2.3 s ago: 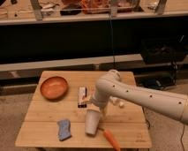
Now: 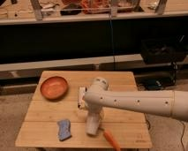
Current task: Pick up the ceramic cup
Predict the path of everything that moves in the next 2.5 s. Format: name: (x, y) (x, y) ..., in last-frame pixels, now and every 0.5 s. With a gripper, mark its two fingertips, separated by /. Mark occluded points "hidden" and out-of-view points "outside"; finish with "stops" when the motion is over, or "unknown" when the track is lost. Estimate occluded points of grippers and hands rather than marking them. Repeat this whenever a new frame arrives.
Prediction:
robot's right gripper: (100, 119)/(81, 111) (99, 121)/(80, 115) (103, 124)/(83, 117) (102, 122)/(84, 116) (94, 120)/(88, 118) (92, 118)/(89, 117)

